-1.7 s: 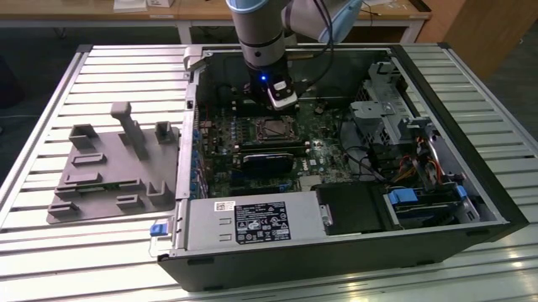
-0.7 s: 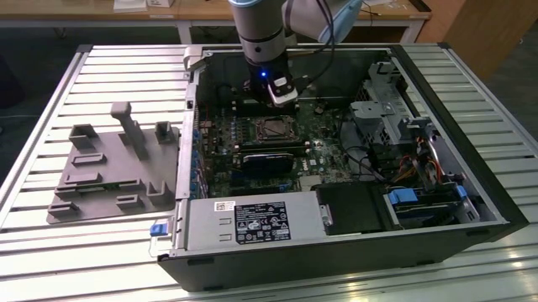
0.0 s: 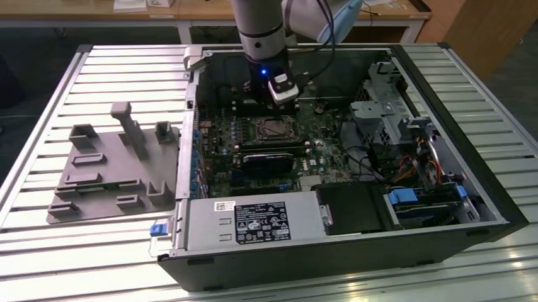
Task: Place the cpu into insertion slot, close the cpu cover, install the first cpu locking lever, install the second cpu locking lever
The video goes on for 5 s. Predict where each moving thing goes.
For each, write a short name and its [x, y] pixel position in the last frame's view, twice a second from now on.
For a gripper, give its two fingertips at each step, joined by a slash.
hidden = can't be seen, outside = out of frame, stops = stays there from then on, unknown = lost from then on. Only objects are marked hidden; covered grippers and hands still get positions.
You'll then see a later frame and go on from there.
gripper: [278, 118]/[278, 118] [279, 120]/[278, 120] [279, 120]/[279, 120] [278, 121]/[278, 121] [276, 124]/[276, 123] stops

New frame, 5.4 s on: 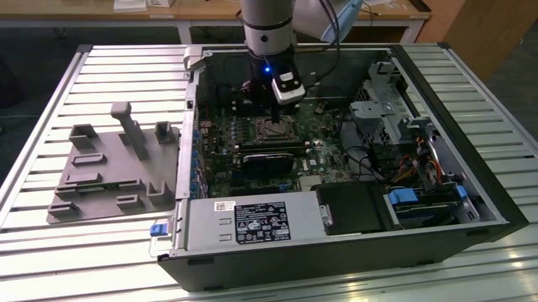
gripper: [277, 124]/[276, 124] [277, 121]/[277, 121] [277, 120]/[277, 120] [277, 120]/[277, 120] [277, 120]/[277, 120] [277, 122]/[277, 122] [278, 125]/[278, 125] [279, 128]/[278, 128] [279, 132]/[279, 132] [280, 135]/[279, 135] [279, 137]/[279, 137]

